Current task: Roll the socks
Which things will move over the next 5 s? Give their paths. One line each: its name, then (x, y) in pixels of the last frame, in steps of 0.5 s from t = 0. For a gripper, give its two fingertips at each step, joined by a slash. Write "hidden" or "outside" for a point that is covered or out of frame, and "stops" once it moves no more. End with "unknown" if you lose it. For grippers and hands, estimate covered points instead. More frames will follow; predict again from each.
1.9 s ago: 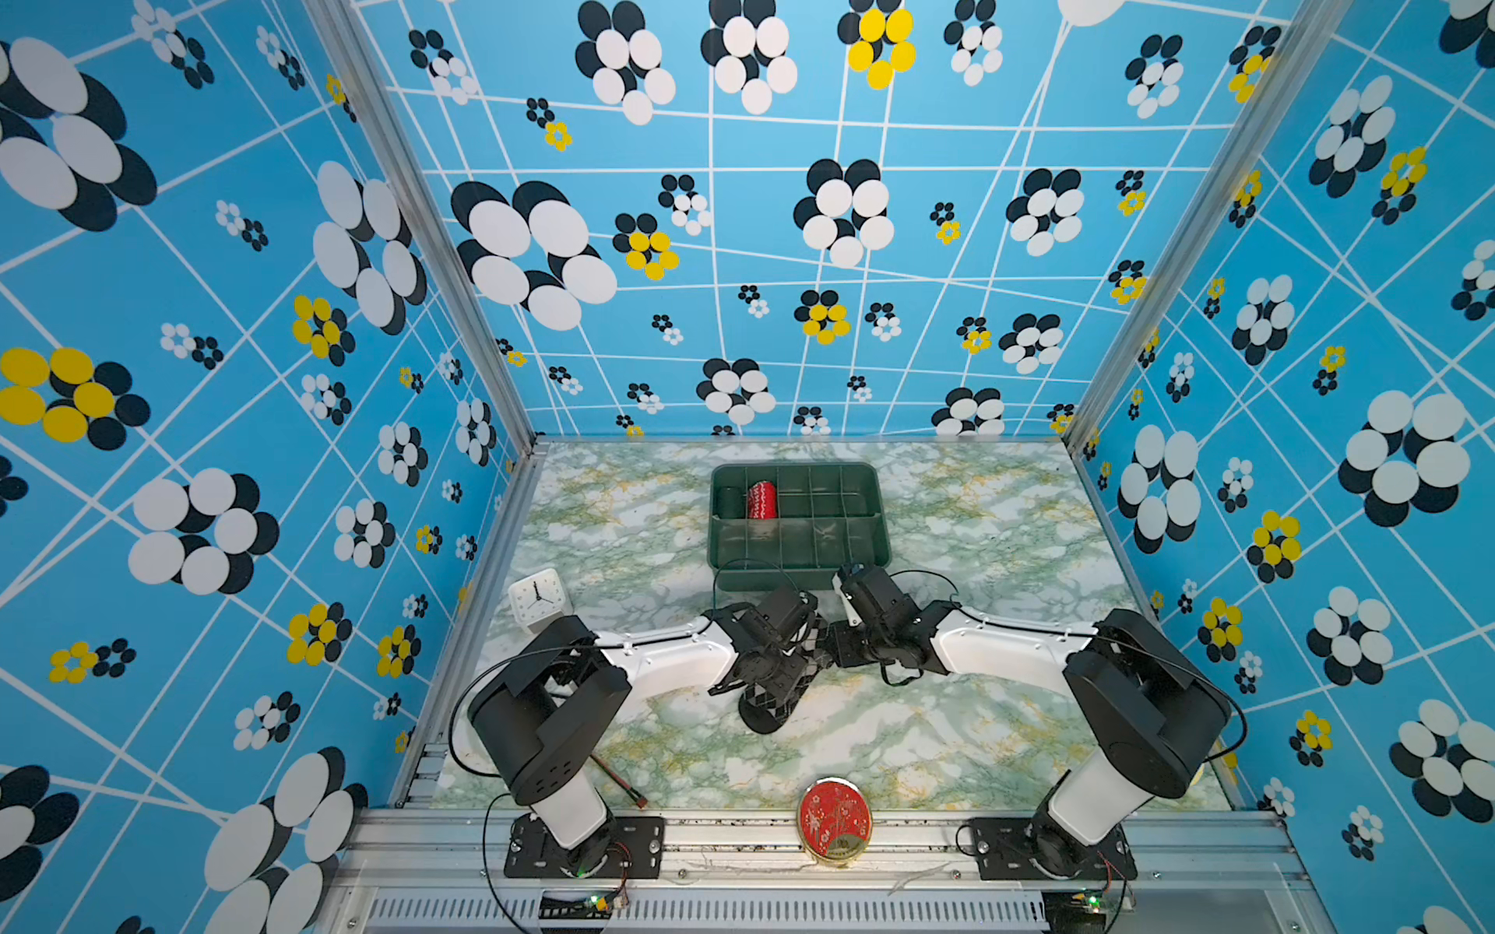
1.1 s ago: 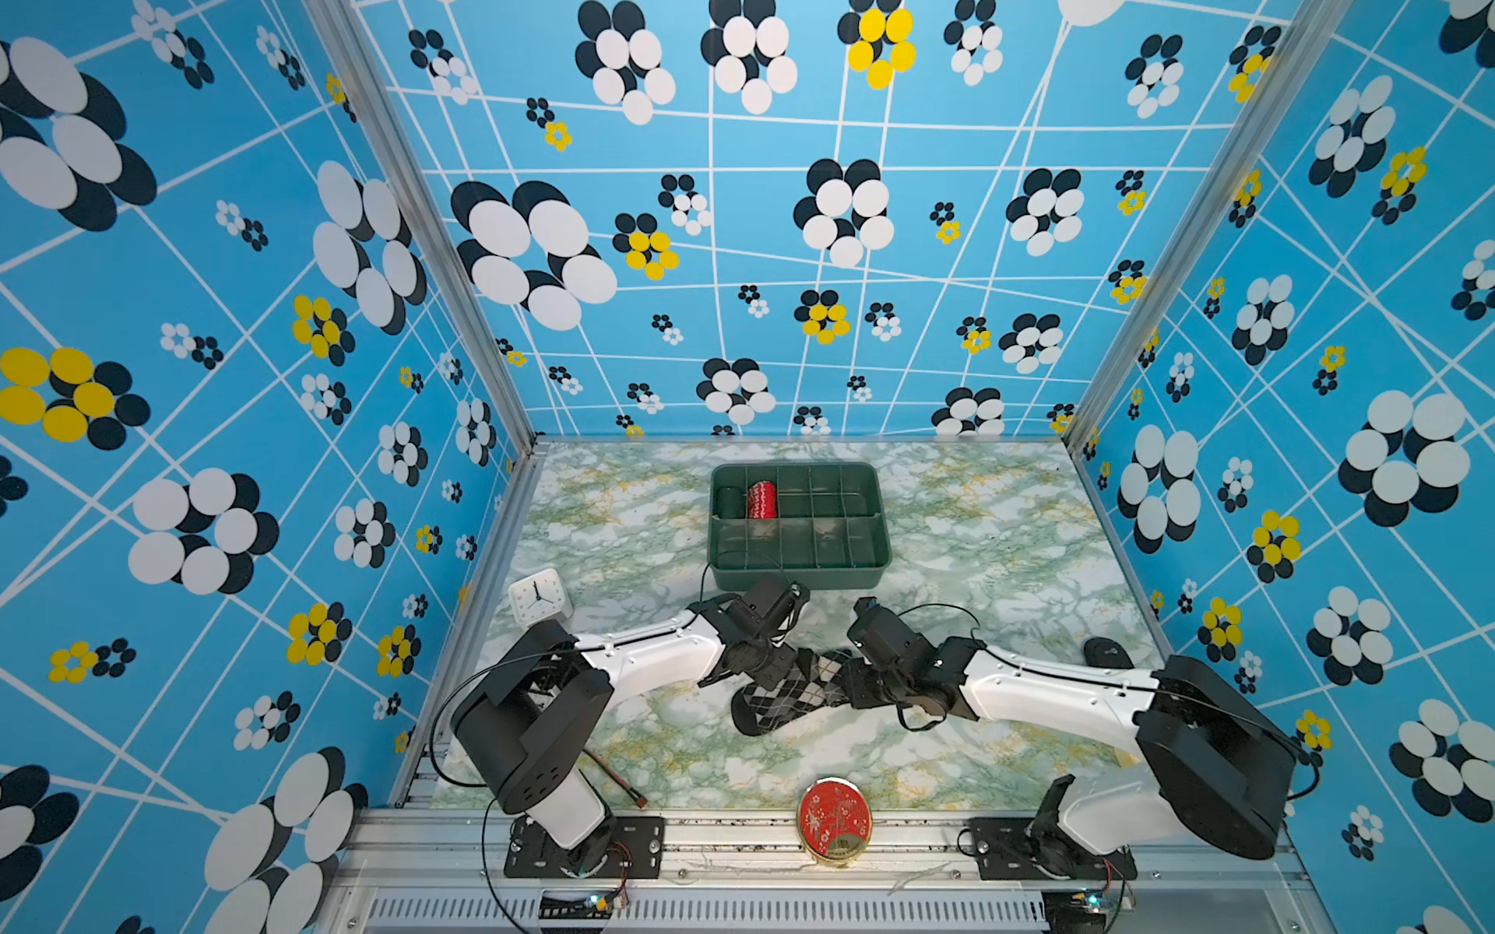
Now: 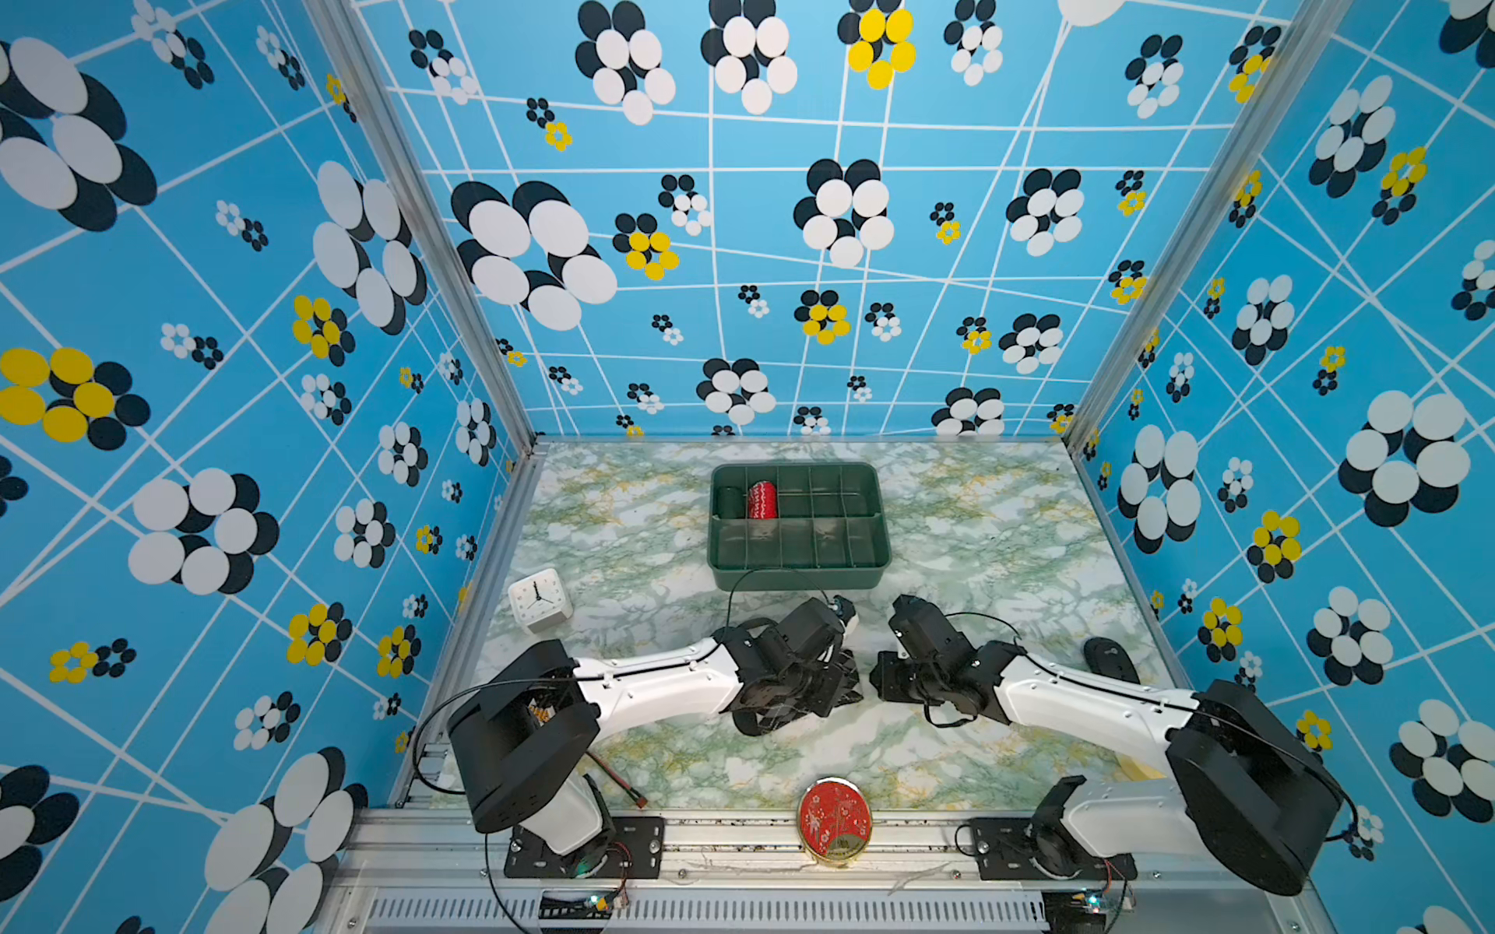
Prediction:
robot's left gripper: (838, 683)/(838, 683) (825, 683)/(825, 683) (821, 679)/(821, 679) (817, 675)/(817, 675) (816, 674)/(816, 674) (816, 673)/(816, 673) (814, 669)/(814, 669) (803, 667)/(807, 668) (786, 667)/(796, 671) (770, 698)/(772, 699) (752, 706)/(754, 706)
robot's right gripper: (871, 678)/(882, 679) (868, 680)/(879, 681) (854, 672)/(865, 673) (846, 669)/(856, 670) (832, 666)/(842, 667) (821, 666)/(834, 668) (813, 666)/(825, 668) stops

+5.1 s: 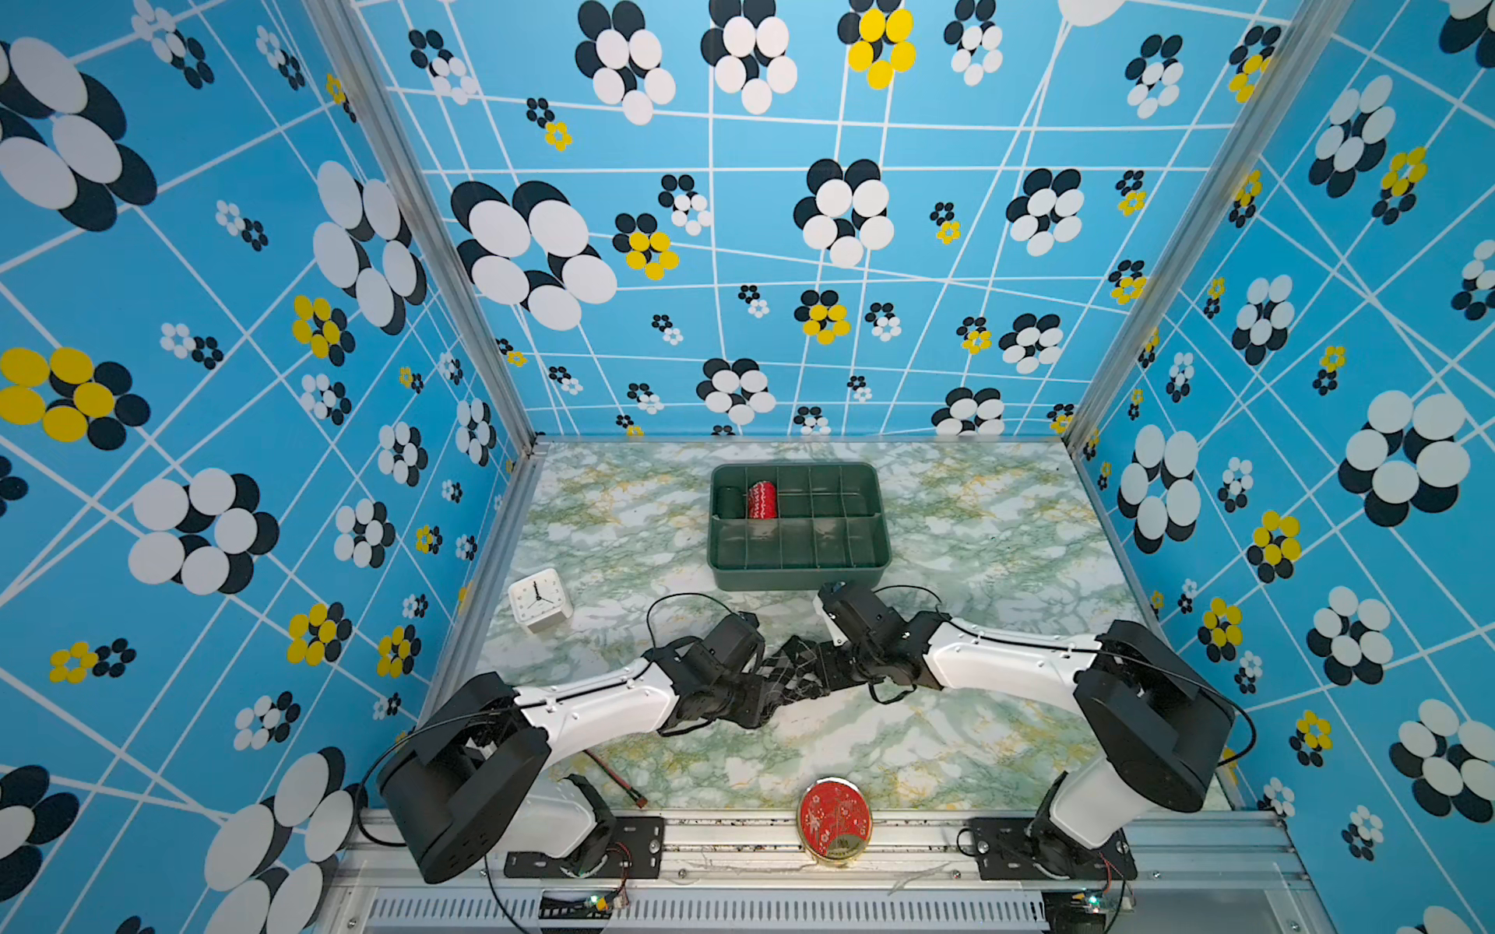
black and gray argyle sock: (776, 679) (783, 669) (785, 665) (787, 663) (794, 663) stops
robot's left gripper: (753, 700)/(755, 700) (741, 672)/(742, 672) (745, 654)/(751, 655) (758, 640)/(767, 642) (810, 653)/(817, 655) (814, 665)/(821, 667) (810, 667)/(817, 668) (804, 662)/(811, 663) (799, 659)/(801, 659) stops

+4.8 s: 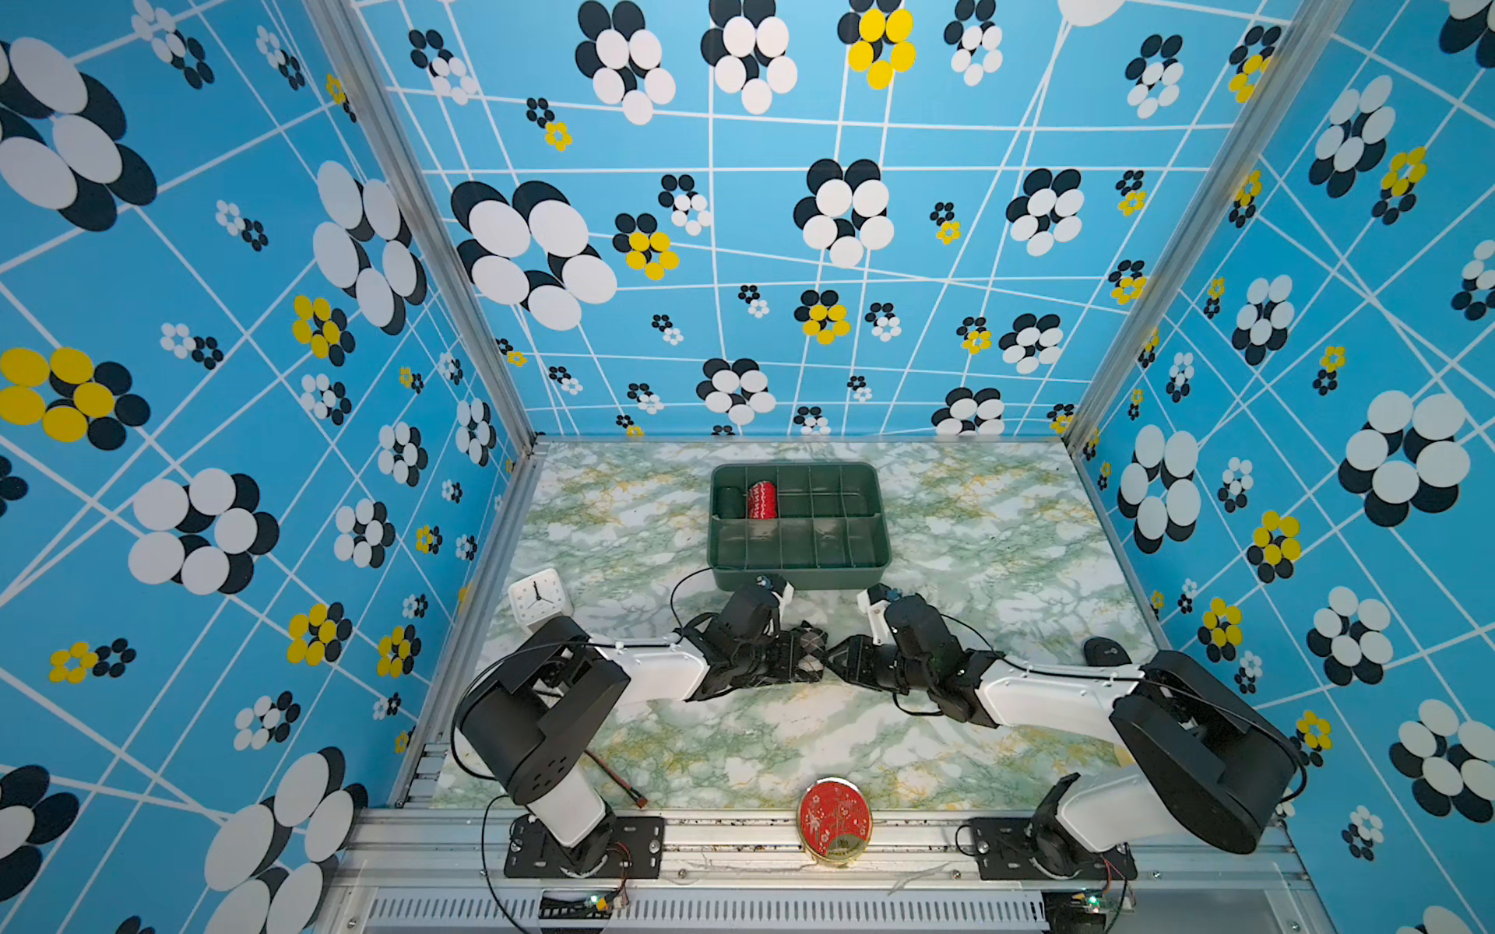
robot's right gripper: (822, 659)/(833, 662) (836, 654)/(846, 657) (830, 648)/(840, 650) (824, 646)/(835, 647) (812, 641)/(822, 642) (798, 643)/(809, 644) (789, 643)/(806, 644) (796, 641)/(814, 643) (805, 638)/(821, 639) (810, 641)/(818, 642) (800, 642)/(807, 642)

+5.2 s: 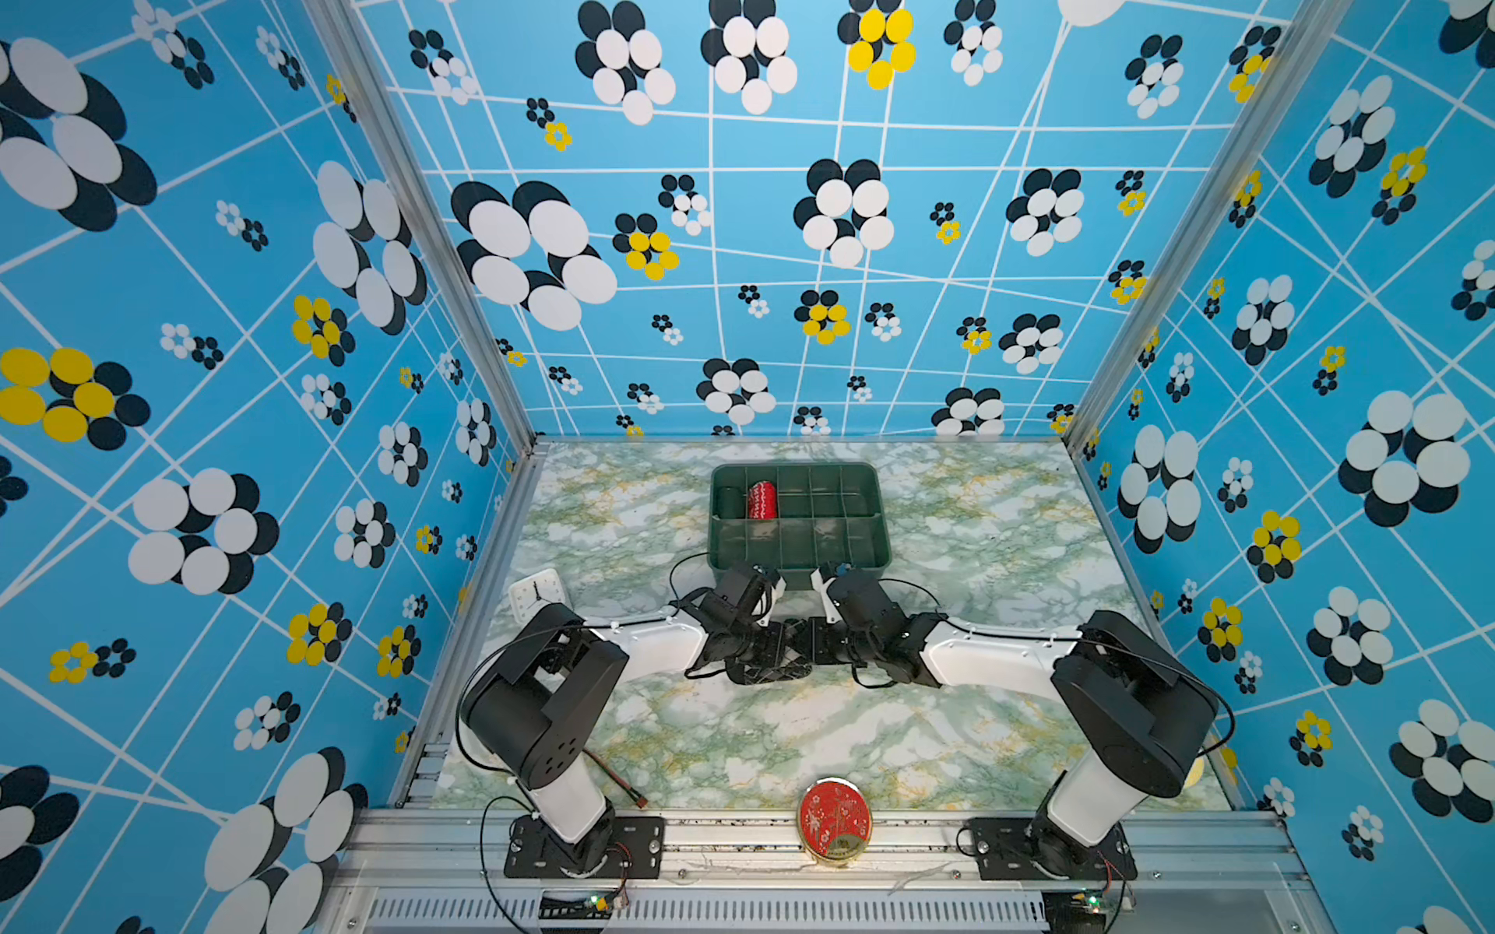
black and gray argyle sock: (785, 651) (773, 652) (762, 653) (752, 655) stops
robot's left gripper: (781, 652)/(788, 653) (771, 654)/(777, 655) (758, 653)/(768, 654) (745, 656)/(756, 658) (747, 658)/(747, 658) (760, 645)/(760, 645) stops
robot's right gripper: (793, 641)/(800, 641) (782, 645)/(789, 644) (775, 648)/(781, 647) (768, 650)/(773, 648) (766, 650)/(771, 648) (765, 650)/(770, 648) (764, 650)/(769, 649) (762, 650)/(768, 648) (778, 655)/(792, 654) stops

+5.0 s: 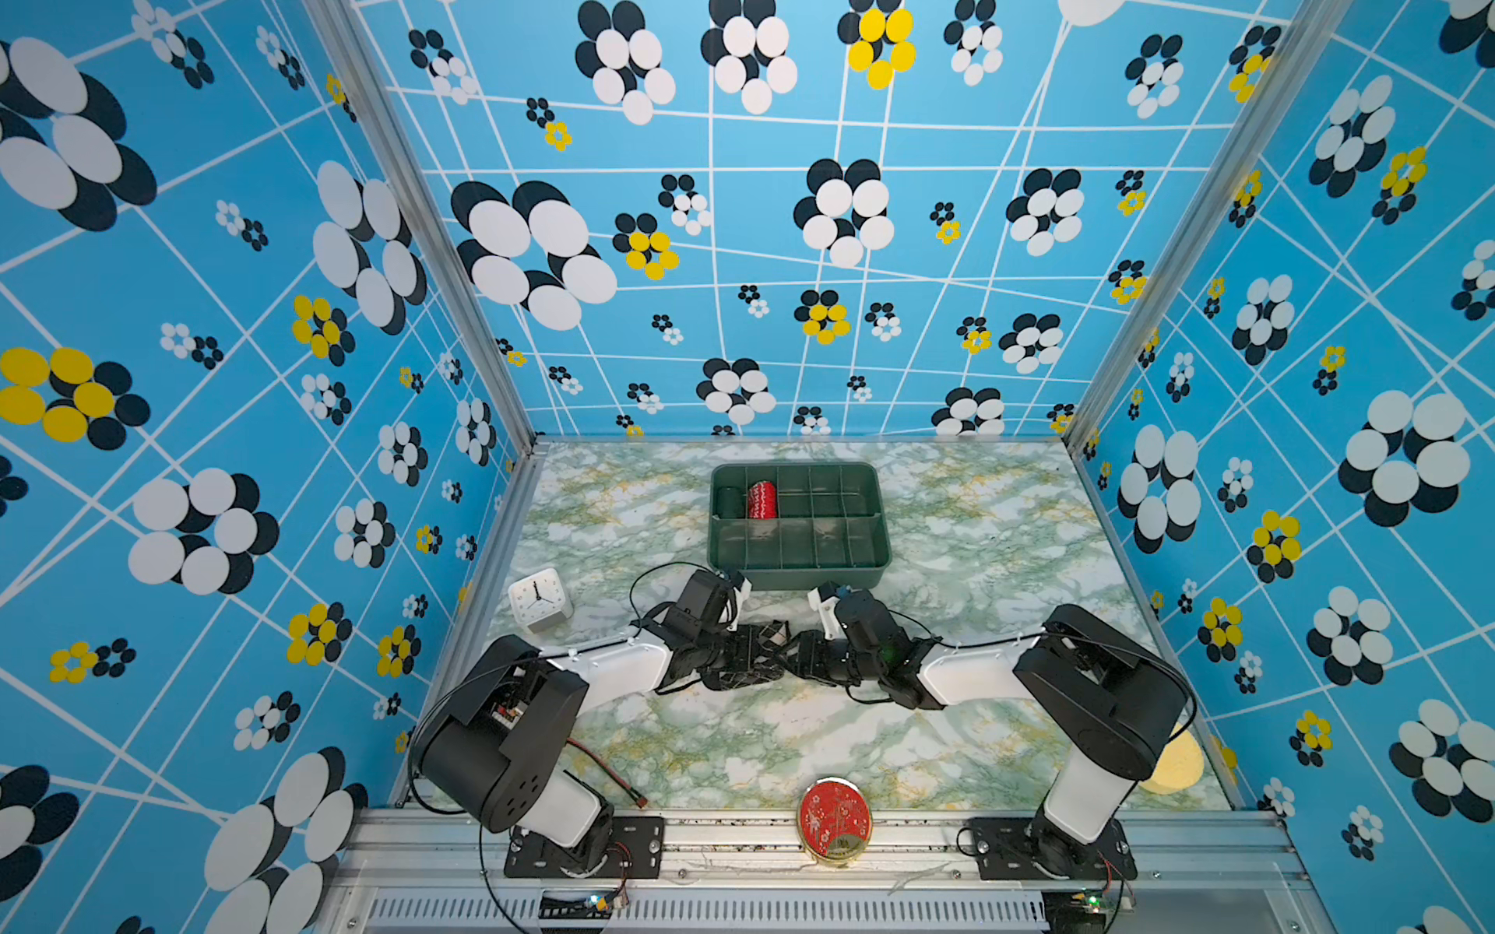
black and gray argyle sock: (747, 654) (754, 654) (759, 654) (760, 654) (762, 653) (764, 651) (758, 662) (765, 666) (770, 672) stops
robot's left gripper: (760, 652)/(760, 652) (766, 651)/(766, 651) (772, 651)/(772, 651) (757, 657)/(763, 657) (734, 688)/(734, 688) (736, 682)/(736, 682) (743, 682)/(743, 682) (769, 660)/(769, 660) (785, 665)/(785, 665) (762, 686)/(762, 686) (765, 682)/(765, 682)

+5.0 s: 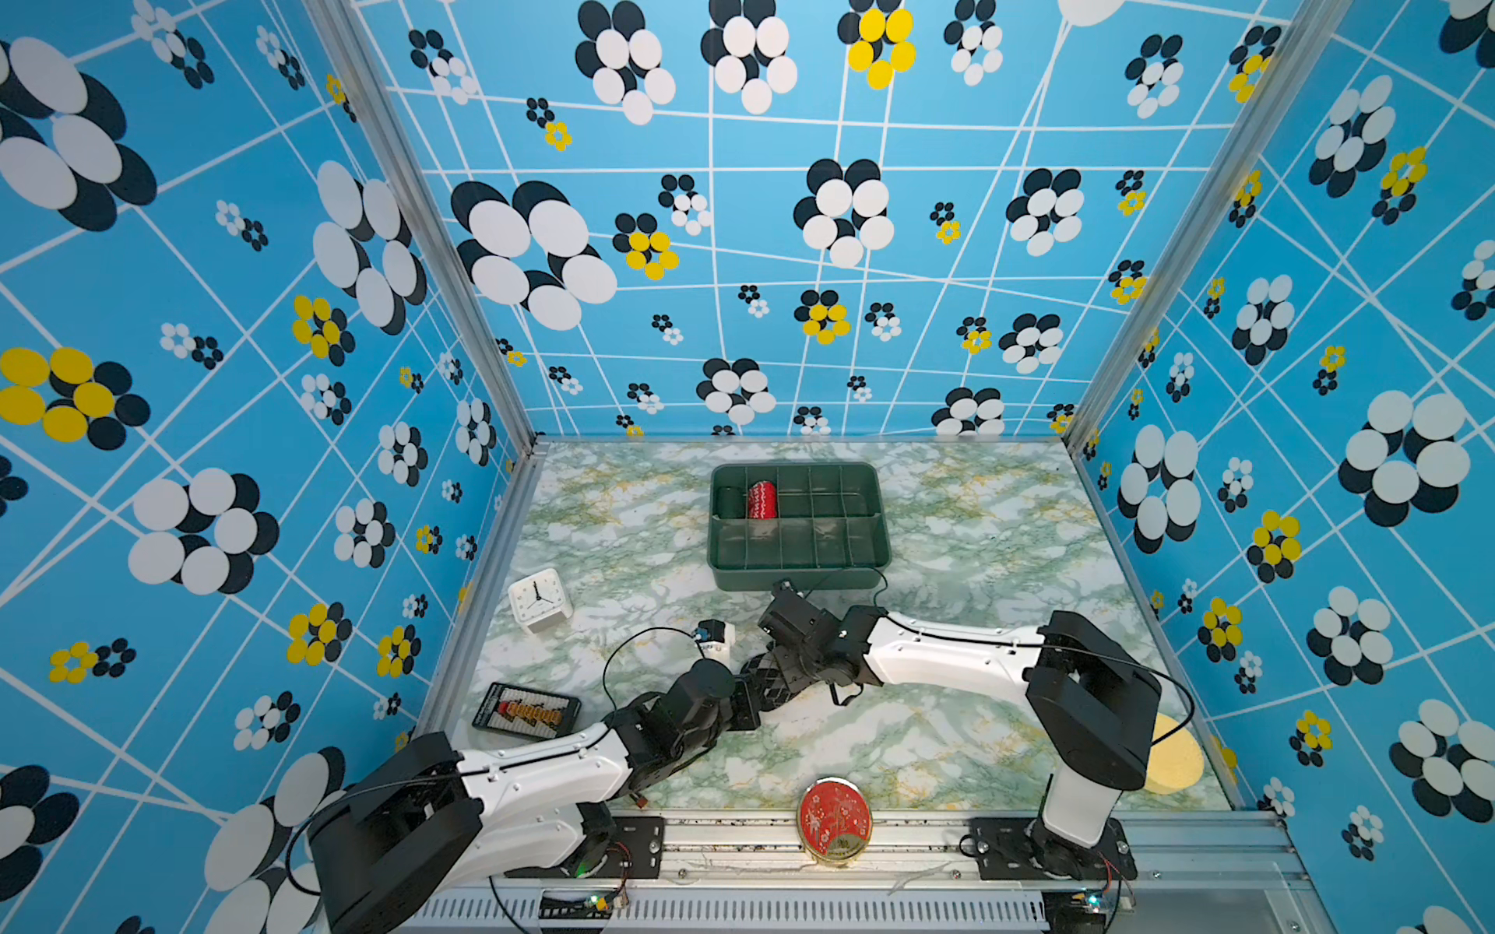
black and gray argyle sock: (766, 682) (778, 672) (794, 659) (801, 650) (795, 652) (788, 657) stops
robot's left gripper: (765, 684)/(765, 684) (779, 685)/(779, 685) (768, 676)/(768, 676) (768, 668)/(768, 668) (771, 665)/(771, 665) (773, 667)/(773, 667) (779, 666)/(779, 666) (792, 657)/(792, 657) stops

